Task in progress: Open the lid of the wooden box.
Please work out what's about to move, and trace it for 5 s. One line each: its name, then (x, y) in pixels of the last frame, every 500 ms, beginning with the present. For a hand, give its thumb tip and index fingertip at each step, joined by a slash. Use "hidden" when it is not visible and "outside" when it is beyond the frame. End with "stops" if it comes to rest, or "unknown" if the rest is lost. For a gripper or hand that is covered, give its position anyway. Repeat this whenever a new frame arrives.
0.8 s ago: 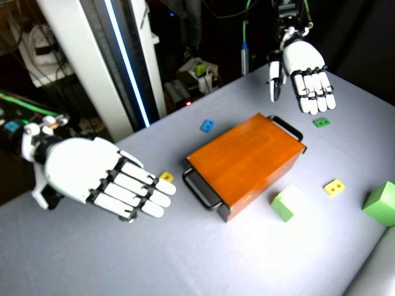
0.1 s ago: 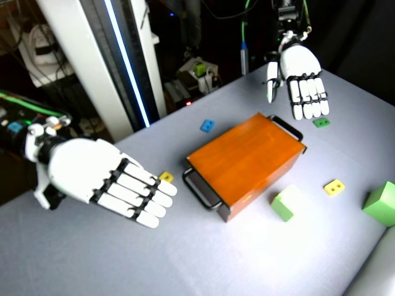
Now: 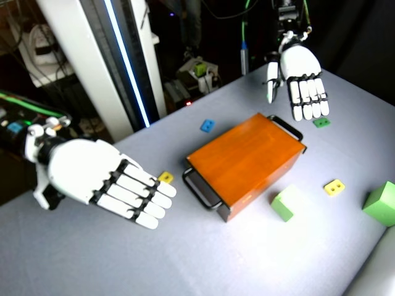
left white robot hand: (143, 170)/(174, 193) (147, 175)/(180, 199) (146, 178)/(191, 202) (150, 180)/(196, 203) (152, 183)/(201, 205) (153, 181)/(201, 204) (149, 181)/(198, 203) (147, 180)/(198, 204) (145, 180)/(197, 205) (146, 180)/(196, 203) (148, 181)/(196, 201)
right white robot hand: (270, 102)/(298, 119) (272, 107)/(297, 127) (264, 112)/(291, 133) (262, 112)/(287, 132) (259, 113)/(283, 133) (255, 114)/(279, 132) (256, 115)/(278, 132) (257, 115)/(279, 131) (257, 114)/(280, 130) (256, 115)/(279, 129) (254, 115)/(277, 129)

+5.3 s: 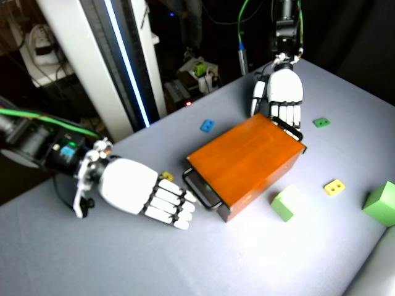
wooden box with hinged lid: (245, 165) (245, 165) (245, 164) (246, 163) (247, 161) (249, 160) (253, 162) (263, 173) (274, 183) (282, 196) (286, 205)
left white robot hand: (149, 181)/(195, 200) (158, 182)/(203, 201) (159, 179)/(206, 198) (156, 176)/(206, 197) (155, 174)/(208, 195) (155, 173)/(211, 194) (156, 174)/(214, 194) (163, 179)/(223, 200) (170, 184)/(232, 207) (175, 187)/(238, 211) (175, 179)/(236, 201)
right white robot hand: (252, 116)/(275, 129) (255, 117)/(277, 130) (254, 116)/(276, 130) (253, 115)/(277, 126) (256, 113)/(281, 122) (258, 111)/(285, 120) (261, 110)/(290, 119) (268, 112)/(299, 125) (275, 115)/(309, 130) (281, 117)/(317, 133) (283, 114)/(321, 127)

